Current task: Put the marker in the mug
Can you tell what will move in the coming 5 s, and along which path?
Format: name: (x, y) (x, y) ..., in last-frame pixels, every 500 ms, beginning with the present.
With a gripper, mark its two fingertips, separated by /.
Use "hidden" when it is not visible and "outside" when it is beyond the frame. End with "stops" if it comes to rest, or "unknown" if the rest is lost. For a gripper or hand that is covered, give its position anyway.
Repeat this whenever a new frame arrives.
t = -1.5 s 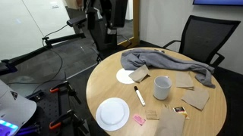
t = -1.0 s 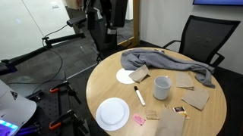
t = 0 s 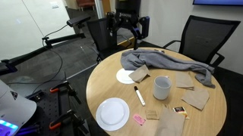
gripper: (136, 49)/(116, 43) (145, 58)/(125, 56) (145, 67)/(127, 67) (141, 75)/(125, 74) (141, 75)/(125, 74) (143, 80)/(128, 82) (141, 87)/(126, 89) (141, 89)/(127, 92) (144, 87)/(130, 90) (145, 87)/(133, 90) (144, 90)/(134, 92)

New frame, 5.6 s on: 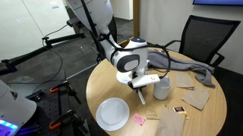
white marker with black cap: (140, 95) (135, 89) (131, 73) (129, 61) (128, 56) (132, 52) (138, 45) (148, 40) (156, 36) (157, 37) (162, 39)
gripper: (140, 91)/(138, 92) (135, 86)/(132, 86) (133, 73)/(131, 73) (131, 62)/(128, 62) (131, 55)/(128, 55) (130, 56)/(128, 56) (140, 46)/(137, 46) (152, 37)/(149, 38) (162, 31)/(160, 32) (160, 34)/(159, 34) (167, 31)/(166, 30)

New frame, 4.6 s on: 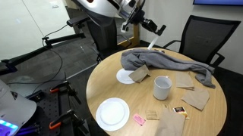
white marker with black cap: (157, 37) (163, 39) (169, 40) (169, 50) (168, 60) (168, 69) (166, 73) (165, 82) (164, 86) stops
gripper: (161, 34)/(159, 34) (169, 31)/(168, 30) (172, 37)/(173, 36) (175, 46)/(176, 44) (172, 57)/(173, 56) (170, 67)/(171, 66) (168, 71)/(169, 69) (167, 76)/(168, 74) (165, 74)/(170, 69) (168, 58)/(173, 52) (168, 37)/(173, 33)

